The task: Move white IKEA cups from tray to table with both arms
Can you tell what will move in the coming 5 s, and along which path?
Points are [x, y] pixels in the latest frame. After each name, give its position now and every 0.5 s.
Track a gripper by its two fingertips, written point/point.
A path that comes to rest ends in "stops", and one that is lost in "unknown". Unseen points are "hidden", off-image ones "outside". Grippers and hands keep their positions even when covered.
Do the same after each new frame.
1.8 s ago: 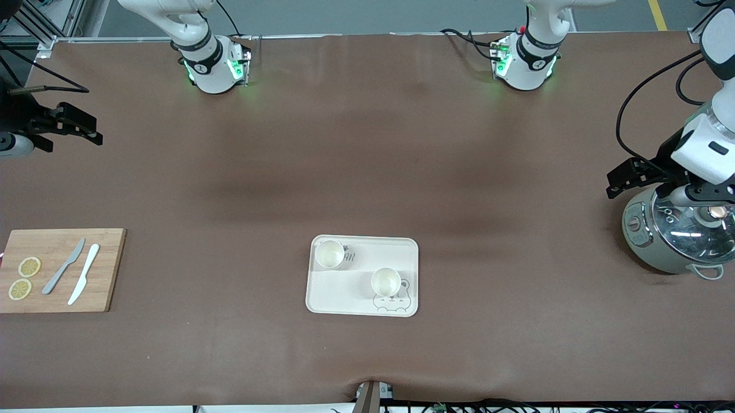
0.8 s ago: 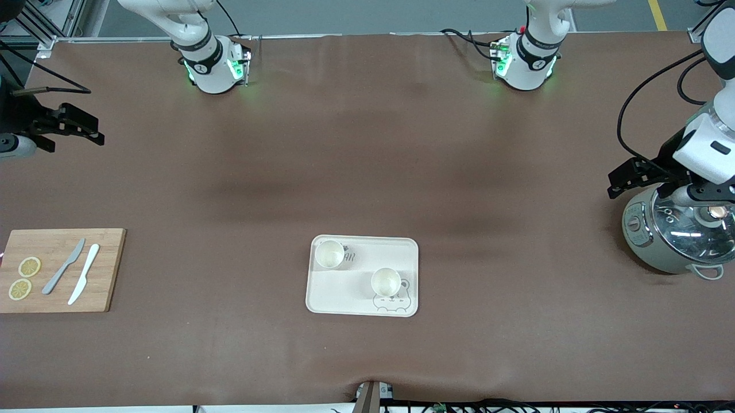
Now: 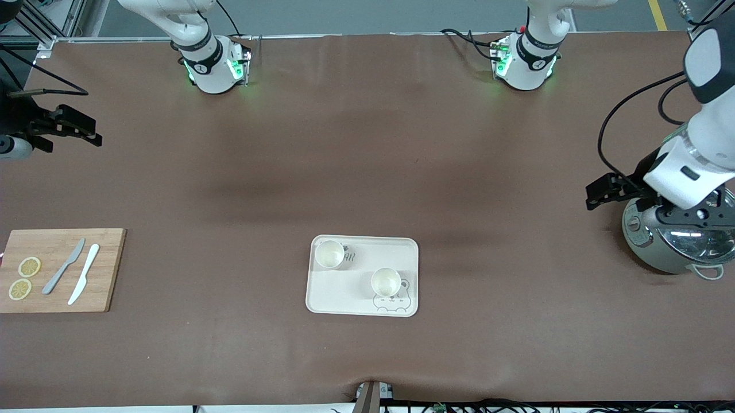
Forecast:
robot's left gripper: [590, 206]/[636, 208] [532, 223]/[575, 221] [455, 245]/[494, 240] [419, 264]/[455, 259] [400, 271]/[434, 268] [390, 274]/[423, 272] [388, 281]/[421, 279] stops
robot's right gripper: [55, 148]/[100, 142] [57, 151]/[102, 145] [61, 154]/[105, 148] [63, 161]/[107, 155] [67, 171]/[110, 166] [87, 196]/[127, 191] [98, 200]/[136, 197] [108, 200]/[146, 198] [121, 200]/[158, 201] [141, 206]/[177, 209] [156, 207]/[191, 213]

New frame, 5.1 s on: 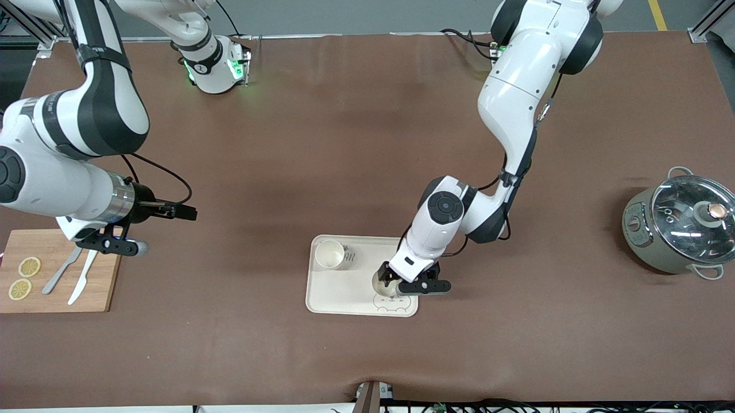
white cup: [386, 282] [386, 282] [386, 282] [389, 283] [390, 283] [394, 279] [403, 269] [461, 254] [532, 247] [557, 255] [559, 261]
robot's left gripper: [386, 284]/[417, 283] [386, 284]/[416, 283] [392, 286]/[408, 286] [397, 287]/[402, 287] [399, 287]/[400, 287] [402, 282]/[403, 282] [413, 270]/[414, 270] [472, 255]/[474, 255] [544, 248]/[546, 248] [575, 254]/[576, 254] [572, 270]/[573, 270]
robot's right gripper: [159, 210]/[194, 215] [179, 217]/[214, 225] [197, 222]/[230, 232] [208, 223]/[240, 234] [239, 227]/[268, 242] [258, 228]/[285, 245] [273, 229]/[300, 247] [291, 234]/[315, 253] [293, 237]/[317, 256] [305, 235]/[327, 253] [313, 239]/[327, 250]

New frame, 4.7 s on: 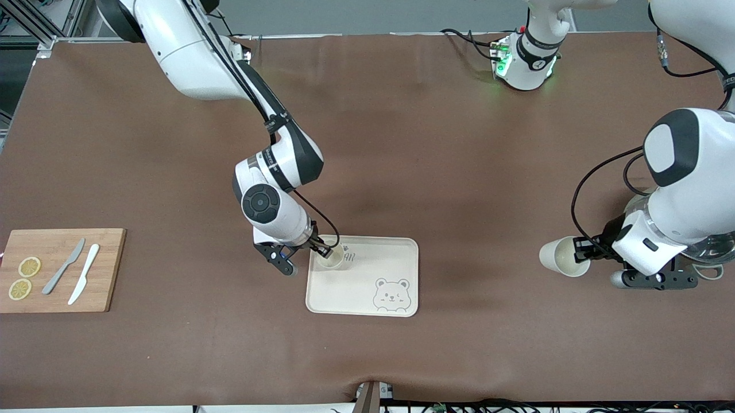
white cup: [564, 257] [556, 263] [549, 268] [541, 272] [534, 275] [531, 277] [528, 279] stops
white cup: [330, 255] [330, 255] [330, 255] [320, 254] [304, 252] [272, 244] [241, 236] [216, 231] [194, 228] [173, 225] [163, 222]
robot's left gripper: [577, 259]/[578, 259] [569, 272]/[570, 272] [560, 273]/[561, 273] [551, 275]/[552, 275] [543, 279]/[544, 279] [539, 281]/[540, 281] [538, 282]/[539, 282] [537, 282]/[538, 282] [536, 283]/[538, 283] [529, 287]/[554, 286] [540, 276]/[574, 276]
robot's right gripper: [309, 236]/[327, 251] [315, 240]/[326, 250] [321, 245]/[321, 245] [321, 250]/[322, 251] [291, 245]/[291, 246] [254, 242]/[255, 242] [228, 230]/[228, 230] [195, 223]/[196, 223] [174, 221]/[175, 221] [153, 223]/[154, 223] [144, 222]/[145, 222]

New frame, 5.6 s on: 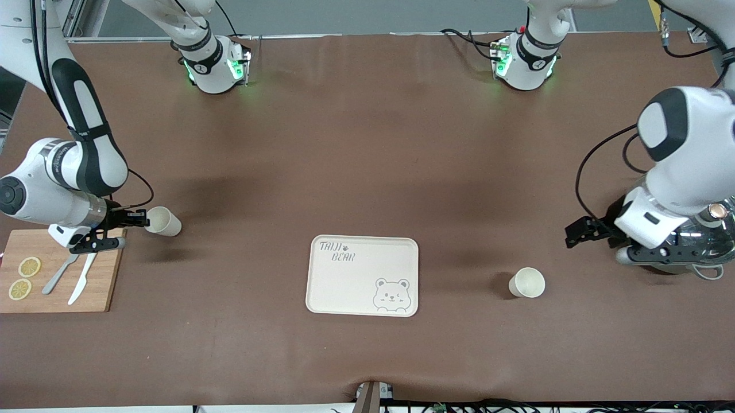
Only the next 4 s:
robot's left gripper: [568, 245]/[607, 245] [585, 231]/[627, 230] [588, 228]/[630, 228] [590, 228]/[632, 228] [592, 226]/[636, 226] [594, 225]/[637, 225] stops
robot's right gripper: [143, 223]/[147, 222] [131, 220]/[155, 215] [113, 222]/[143, 216] [83, 224]/[115, 217] [85, 233]/[122, 226] [82, 214]/[122, 214] [73, 178]/[118, 177] [48, 141]/[97, 139] [56, 132]/[104, 128]

